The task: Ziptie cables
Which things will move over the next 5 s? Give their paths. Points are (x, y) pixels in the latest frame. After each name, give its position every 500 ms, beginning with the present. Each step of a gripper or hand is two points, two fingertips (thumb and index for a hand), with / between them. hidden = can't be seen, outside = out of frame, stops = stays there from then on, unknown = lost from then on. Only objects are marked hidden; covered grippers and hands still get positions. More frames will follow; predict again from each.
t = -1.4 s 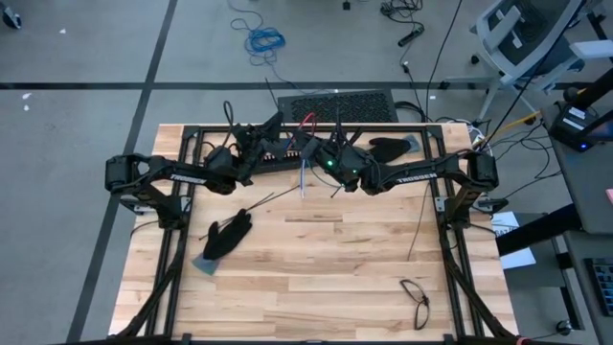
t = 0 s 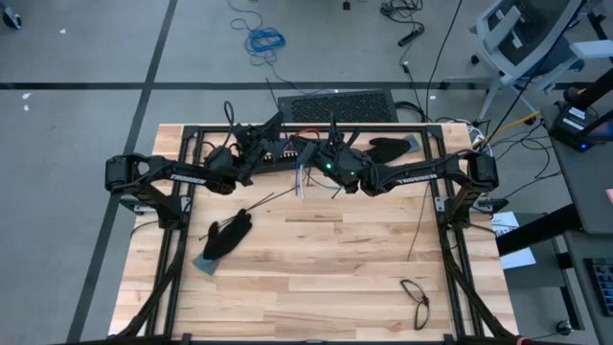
multicolored wire bundle: (301, 156) (301, 158) (301, 161) (302, 163) stops
black zip tie: (278, 107) (278, 107) (278, 107) (278, 107) (278, 108) (279, 108) (238, 115) (225, 122) (212, 129) (221, 138) (225, 143)
robot's left gripper: (282, 112)/(282, 112) (282, 112)/(282, 112) (282, 113)/(282, 113) (282, 113)/(282, 113) (283, 113)/(283, 113) (283, 113)/(283, 113) (243, 121)/(243, 121) (221, 127)/(221, 127) (218, 130)/(218, 130) (229, 141)/(229, 141) (231, 144)/(231, 144)
robot's right gripper: (292, 135)/(294, 135) (292, 135)/(294, 135) (290, 139)/(295, 139) (290, 139)/(296, 139) (288, 141)/(294, 141) (286, 155)/(293, 154) (307, 163)/(315, 157) (287, 150)/(294, 142) (292, 147)/(299, 140) (296, 142)/(304, 136) (298, 139)/(306, 135)

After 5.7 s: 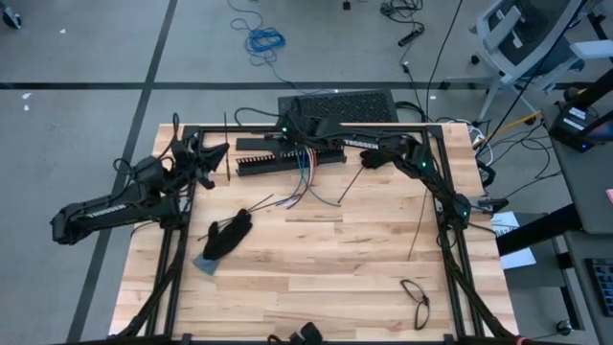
black zip tie: (227, 147) (224, 149) (215, 149) (207, 147) (205, 146) (203, 145) stops
hand on the right: outside outside outside outside outside (324, 341)/(335, 319) (322, 343)/(333, 326) (322, 343)/(333, 329) (322, 343)/(333, 331) (321, 343)/(331, 333) (324, 343)/(333, 336)
robot's left gripper: (233, 147)/(233, 147) (233, 148)/(233, 148) (220, 148)/(220, 148) (214, 149)/(214, 149) (213, 148)/(213, 148) (212, 146)/(212, 146) (204, 141)/(204, 141) stops
robot's right gripper: (283, 140)/(291, 135) (246, 167)/(252, 164) (273, 255)/(279, 248) (278, 255)/(287, 249) (286, 232)/(297, 218) (292, 129)/(305, 117) (290, 135)/(303, 124) (292, 146)/(306, 135) (293, 146)/(307, 137) (292, 147)/(307, 138) (299, 144)/(310, 138)

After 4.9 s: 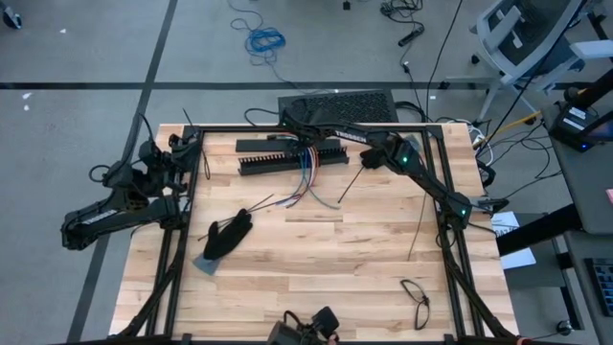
multicolored wire bundle: (306, 169) (307, 168) (308, 166) (311, 154) (320, 157) (323, 171) (312, 171) (307, 170) (306, 166) (303, 163) (297, 161)
black zip tie: (200, 143) (200, 143) (199, 143) (196, 144) (210, 146) (229, 144) (243, 141) (244, 136) (238, 130) (232, 123) (230, 118)
black zip tie: (253, 210) (256, 208) (260, 206) (269, 197) (275, 190) stops
robot's left gripper: (206, 144)/(206, 144) (206, 144)/(206, 144) (206, 143)/(206, 143) (198, 143)/(198, 143) (218, 148)/(218, 148) (250, 157)/(250, 157) (253, 136)/(253, 136) (248, 141)/(248, 141) (241, 127)/(241, 127) (236, 125)/(236, 125) (233, 119)/(233, 119)
robot's right gripper: (297, 145)/(311, 137) (303, 143)/(307, 140) (307, 142)/(308, 142) (308, 127)/(308, 126) (321, 122)/(321, 121) (311, 155)/(312, 154) (305, 159)/(305, 158) (298, 155)/(299, 155) (291, 153)/(292, 153) (298, 144)/(298, 143) (291, 141)/(291, 140)

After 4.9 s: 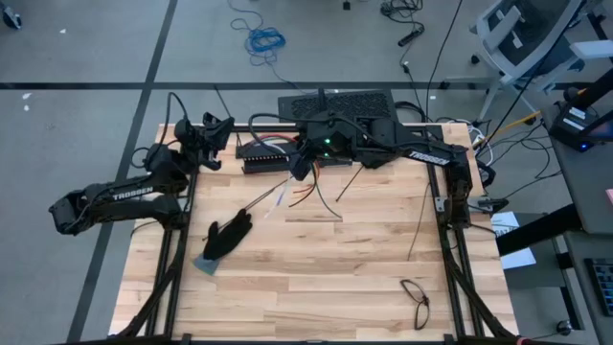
multicolored wire bundle: (298, 162) (294, 158) (284, 162) (286, 163) (294, 163) (300, 163) (302, 161) (305, 163) (297, 162) (283, 171) (281, 206)
black zip tie: (231, 119) (227, 116) (225, 108) (254, 115) (253, 112) (256, 109) (271, 110) (274, 111) (274, 110) (275, 109) (281, 125)
robot's left gripper: (235, 120)/(235, 120) (230, 118)/(230, 118) (232, 112)/(232, 112) (256, 117)/(256, 117) (251, 106)/(251, 106) (257, 112)/(257, 112) (275, 112)/(275, 112) (276, 113)/(276, 113) (277, 114)/(277, 114) (275, 110)/(275, 110) (282, 119)/(282, 119)
robot's right gripper: (292, 140)/(293, 140) (287, 138)/(287, 138) (278, 143)/(279, 143) (277, 143)/(277, 143) (286, 150)/(286, 149) (297, 146)/(297, 145) (297, 145)/(297, 144) (296, 147)/(296, 146) (285, 150)/(285, 149) (282, 152)/(286, 146) (286, 155)/(290, 148)

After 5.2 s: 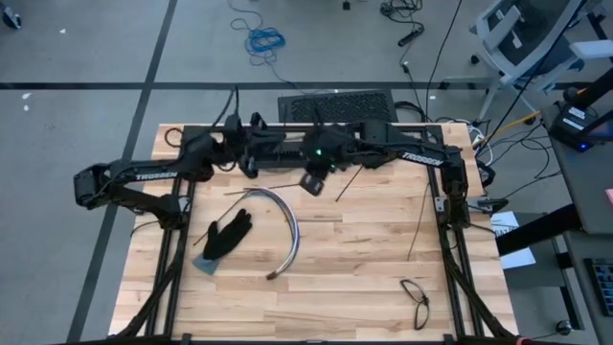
black zip tie: (284, 136) (250, 163) (240, 187) (235, 200) (232, 203) (232, 204) (235, 203) (240, 196) stops
robot's left gripper: (285, 134)/(285, 134) (245, 164)/(245, 164) (248, 199)/(248, 199) (240, 211)/(240, 211) (237, 198)/(237, 198) (238, 204)/(238, 204) (240, 202)/(240, 202) (246, 196)/(246, 196) (246, 197)/(246, 197) stops
robot's right gripper: (307, 167)/(312, 160) (330, 185)/(334, 178) (312, 241)/(318, 240) (291, 244)/(297, 243) (296, 249)/(307, 246) (290, 246)/(303, 247) (262, 230)/(276, 228) (276, 234)/(290, 230) (280, 261)/(294, 262) (291, 245)/(303, 248) (293, 249)/(304, 252)

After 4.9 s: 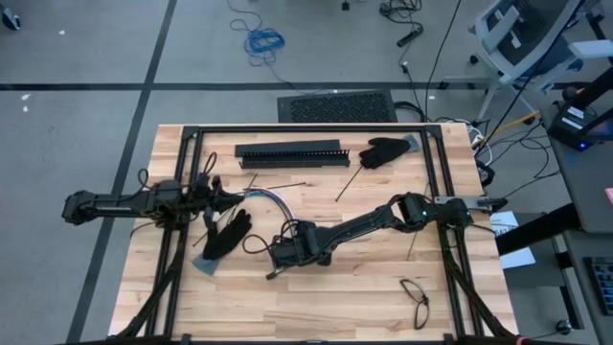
multicolored wire bundle: (285, 225) (284, 223) (283, 221) (282, 219) (285, 213) (289, 207) (298, 203) (329, 217) (348, 221) stops
black zip tie: (240, 199) (240, 199) (239, 198) (239, 197) (240, 198) (241, 198) (255, 209) (271, 221) (306, 235) (290, 244) (286, 241)
robot's left gripper: (246, 200)/(246, 200) (246, 202)/(246, 202) (246, 202)/(246, 202) (244, 197)/(244, 197) (244, 196)/(244, 196) (245, 199)/(245, 199) (258, 211)/(258, 211) (272, 222)/(272, 222) (307, 237)/(307, 243) (289, 240)/(287, 249) (282, 237)/(281, 247)
robot's right gripper: (293, 248)/(304, 251) (293, 249)/(304, 251) (299, 257)/(301, 257) (306, 254)/(306, 254) (311, 245)/(311, 245) (321, 222)/(321, 222) (340, 210)/(340, 210) (380, 223)/(380, 223) (397, 224)/(397, 224) (398, 227)/(398, 227) (377, 227)/(377, 227)

